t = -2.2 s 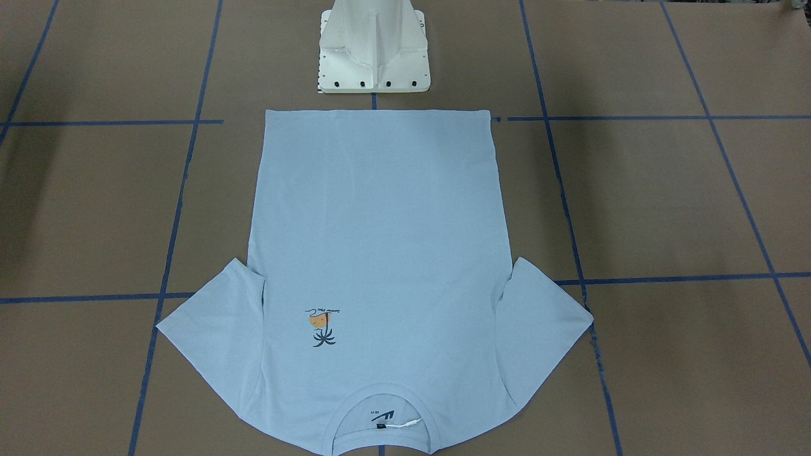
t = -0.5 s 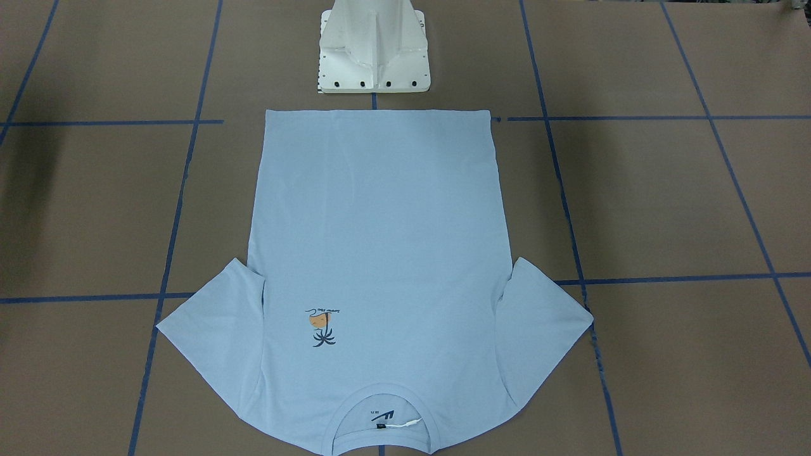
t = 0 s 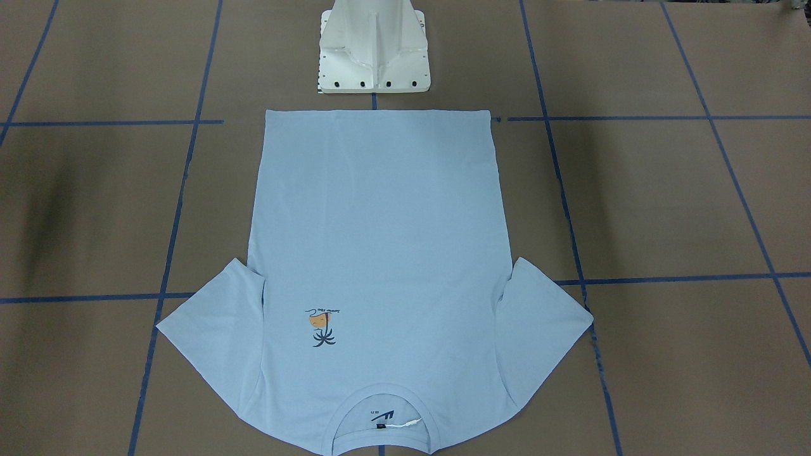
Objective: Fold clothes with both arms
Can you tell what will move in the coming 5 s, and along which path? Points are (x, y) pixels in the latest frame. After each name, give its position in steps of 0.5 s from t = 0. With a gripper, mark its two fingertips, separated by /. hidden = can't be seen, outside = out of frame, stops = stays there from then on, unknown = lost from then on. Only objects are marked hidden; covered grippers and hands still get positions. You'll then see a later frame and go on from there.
robot's right gripper: outside (125, 333)/(71, 342) (181, 338)/(147, 342) (177, 335)/(146, 339) (183, 332)/(154, 335) (180, 330)/(152, 333) (177, 331)/(156, 333) (174, 332)/(174, 332) (210, 327)/(210, 327) (270, 314)/(270, 314) (293, 318)/(293, 318)

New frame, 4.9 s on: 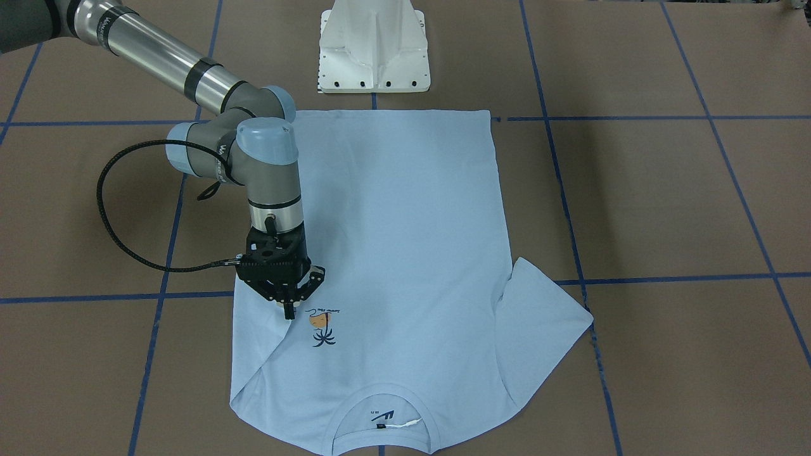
robot's left gripper: outside outside outside outside outside (777, 253)/(722, 232) (663, 295)/(633, 292) (616, 319)/(591, 318) (597, 320)/(576, 320) (588, 320)/(579, 320) (573, 323)/(573, 323)
robot's right gripper: (291, 316)/(291, 316) (301, 322)/(300, 322) (304, 324)/(304, 324) (314, 329)/(296, 328) (303, 335)/(248, 334) (173, 330)/(106, 338) (71, 329)/outside (64, 327)/outside stops

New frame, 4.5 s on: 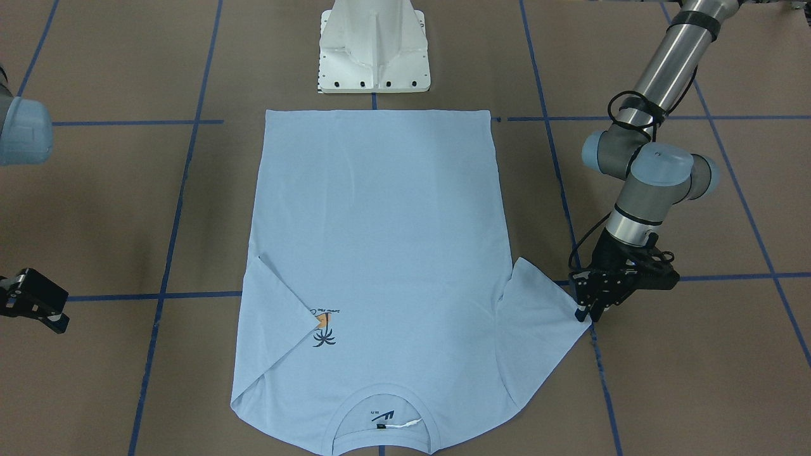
robot's left gripper: (587, 320)/(579, 320) (572, 323)/(572, 323) (503, 310)/(503, 310) (466, 301)/(466, 301) (469, 310)/(468, 310) (466, 307)/(459, 308) (478, 264)/(435, 263) (484, 206)/(439, 197) (495, 146)/(455, 137) (495, 114)/(470, 114) (494, 111)/(475, 112)
robot's right gripper: (63, 327)/outside (63, 327)/outside (63, 327)/outside (63, 327)/outside (65, 326)/outside (68, 322)/outside (113, 287)/(48, 300) (200, 210)/(146, 216) (257, 121)/(214, 122) (272, 100)/(237, 99) (273, 99)/(237, 99)

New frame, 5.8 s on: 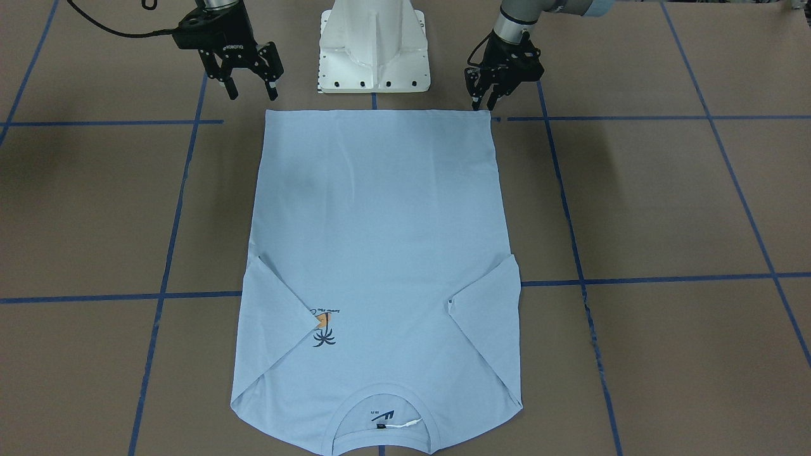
light blue T-shirt: (379, 282) (379, 282) (379, 282) (379, 282) (378, 282) (378, 282) (378, 282) (378, 282) (377, 279) (376, 267) (374, 256)
robot's left gripper: (489, 112)/(474, 112) (490, 113)/(475, 113) (490, 115)/(477, 115) (485, 115)/(481, 115) (475, 111)/(475, 111) (466, 106)/(465, 106) (465, 106)/(465, 106) (465, 106)/(465, 106) (464, 106)/(464, 106) (462, 102)/(462, 102) (461, 45)/(461, 44)
robot's right gripper: (274, 99)/(237, 99) (274, 100)/(237, 99) (274, 100)/(237, 99) (275, 100)/(237, 99) (270, 112)/(245, 110) (271, 117)/(248, 114) (279, 118)/(259, 114) (277, 119)/(264, 116) (271, 119)/(267, 118) (265, 112)/(265, 112) (253, 70)/(253, 70)

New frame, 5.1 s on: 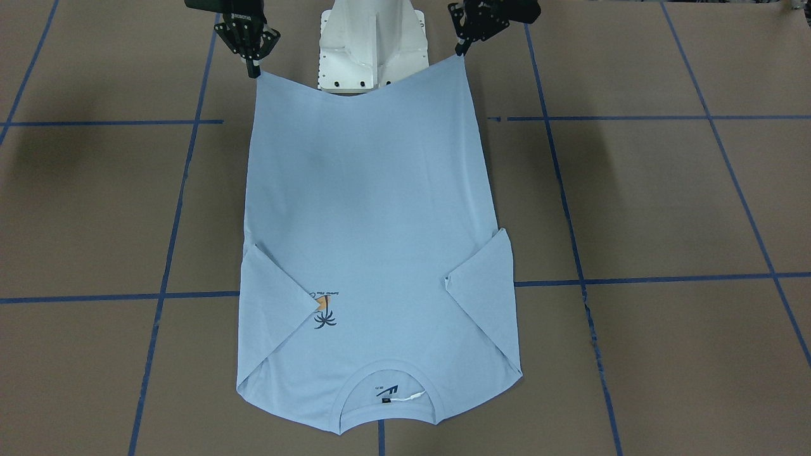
light blue T-shirt: (374, 255) (378, 258) (382, 262) (386, 267) (387, 276) (391, 279) stops
robot's left gripper: (464, 33)/(464, 33) (484, 10)/(484, 10) (510, 89)/(510, 89) (524, 175)/(523, 175) (519, 259)/(519, 259) (533, 308)/(533, 308) (535, 317)/(535, 317) (538, 323)/(533, 324) (558, 294)/(521, 290) (553, 215)/(509, 207) (527, 203)/(505, 200)
robot's right gripper: (251, 63)/(250, 63) (247, 46)/(247, 46) (246, 98)/(246, 98) (241, 204)/(240, 204) (249, 273)/(248, 273) (239, 309)/(239, 309) (228, 319)/(228, 318) (232, 320)/(232, 320) (258, 320)/(228, 312) (275, 317)/(223, 306) (276, 317)/(224, 305)

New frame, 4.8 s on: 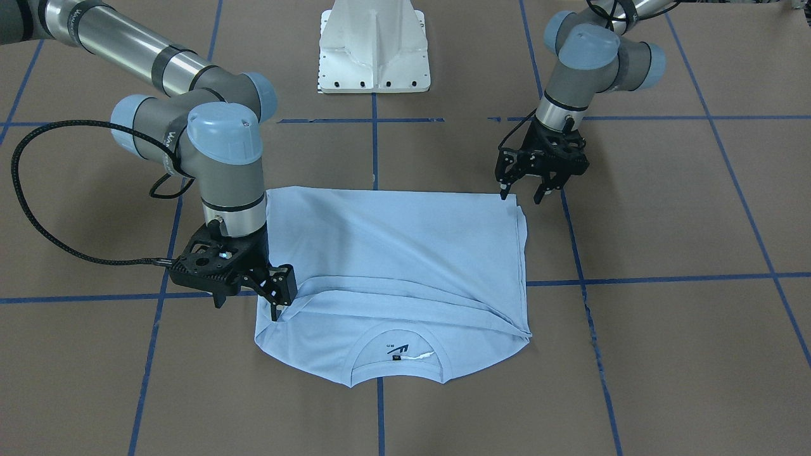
light blue T-shirt: (393, 282) (393, 282) (393, 282) (395, 282) (428, 286) (469, 308) (497, 332) stops
robot's left gripper: (536, 203)/(502, 198) (523, 203)/(504, 201) (515, 201)/(500, 199) (509, 200)/(508, 200) (560, 227)/(559, 227) (639, 325)/(638, 325) (657, 404)/(656, 404) (666, 387)/(627, 381) (670, 374)/(614, 363) stops
robot's right gripper: (276, 317)/(224, 305) (275, 317)/(224, 305) (274, 317)/(222, 305) (273, 317)/(222, 306) (273, 318)/(221, 306) (274, 318)/(223, 306) (285, 316)/(234, 305) (346, 301)/(301, 288) (401, 281)/(366, 267) (403, 261)/(375, 249) (397, 257)/(374, 247)

